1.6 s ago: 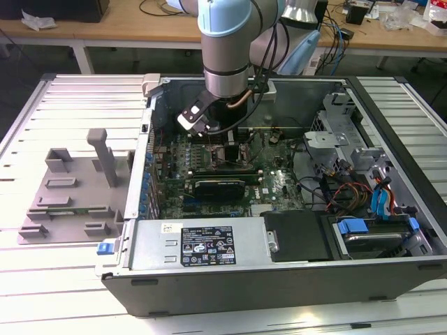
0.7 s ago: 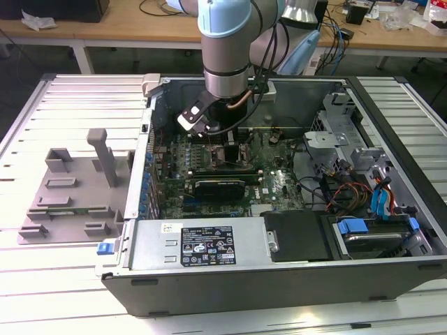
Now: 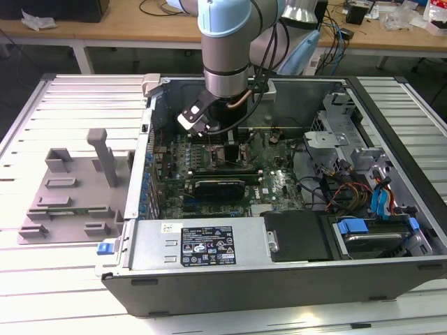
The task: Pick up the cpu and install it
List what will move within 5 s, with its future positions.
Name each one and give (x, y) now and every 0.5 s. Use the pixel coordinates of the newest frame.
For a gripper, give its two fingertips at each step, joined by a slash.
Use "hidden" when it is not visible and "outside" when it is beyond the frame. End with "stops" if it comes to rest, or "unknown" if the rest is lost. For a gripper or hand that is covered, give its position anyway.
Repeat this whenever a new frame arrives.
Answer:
gripper: (231, 164)/(228, 148) (231, 162)/(229, 145) (230, 158)/(229, 150) (230, 154)/(230, 154) (227, 154)/(227, 154) (229, 154)/(229, 154) (229, 155)/(229, 155) (229, 155)/(229, 155) (229, 149)/(229, 149) (230, 143)/(230, 142) (230, 142)/(230, 142)

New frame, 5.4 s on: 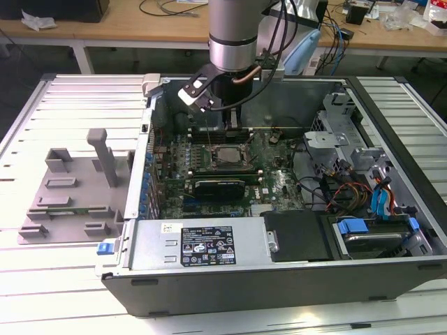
gripper: (230, 142)/(230, 142) (230, 142)/(230, 142) (230, 139)/(230, 139) (231, 137)/(231, 137) (231, 134)/(231, 134) (231, 132)/(231, 132) (231, 129)/(231, 129) (231, 129)/(231, 129) (232, 129)/(232, 128) (235, 129)/(235, 128) (241, 129)/(241, 128)

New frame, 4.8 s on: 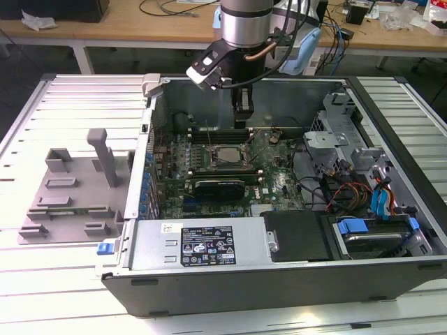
gripper: (238, 129)/(238, 128) (244, 128)/(244, 128) (251, 128)/(251, 128) (261, 128)/(261, 128) (266, 128)/(266, 128) (269, 128)/(269, 128) (274, 130)/(274, 130) (275, 131)/(275, 131) stops

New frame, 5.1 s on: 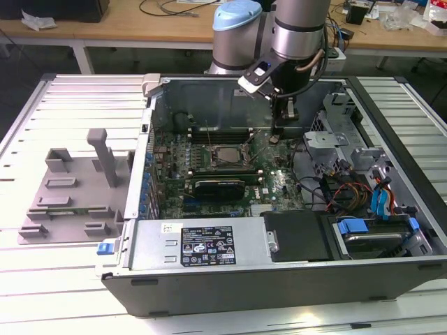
metal CPU socket retention frame: (257, 145) (257, 145) (257, 145) (257, 145) (257, 145) (257, 145) (256, 145) (254, 144) (250, 143) (247, 143) (244, 143)
gripper: (276, 134)/(276, 134) (275, 136)/(275, 136) (275, 138)/(275, 138) (275, 139)/(275, 139) (275, 139)/(275, 139) (274, 140)/(274, 139) (271, 140)/(271, 140) (268, 140)/(268, 140) (263, 140)/(263, 140) (258, 140)/(258, 140) (252, 140)/(252, 140)

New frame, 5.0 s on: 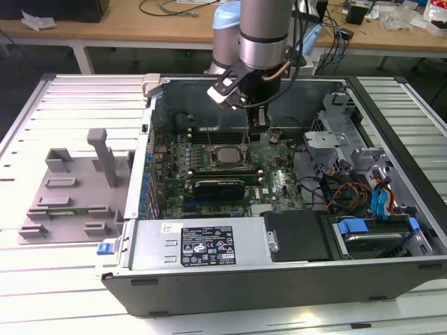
metal CPU socket retention frame: (244, 143) (240, 147) (236, 150) (232, 154) stops
gripper: (252, 140)/(252, 140) (247, 140)/(247, 140) (242, 140)/(242, 140) stops

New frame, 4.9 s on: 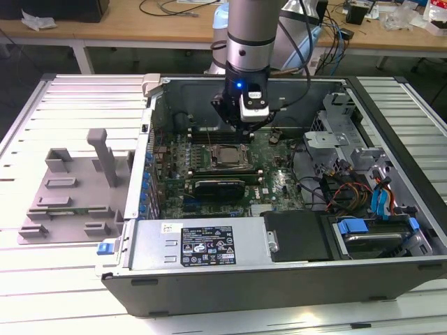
gripper: (240, 141)/(239, 141) (240, 141)/(239, 140) (240, 140)/(239, 140) (240, 140)/(239, 140) (239, 140)/(239, 140) (239, 140)/(239, 140) (239, 140)/(239, 140) (239, 141)/(239, 141) (234, 143)/(233, 143) (229, 145)/(229, 146) (229, 148)/(228, 148)

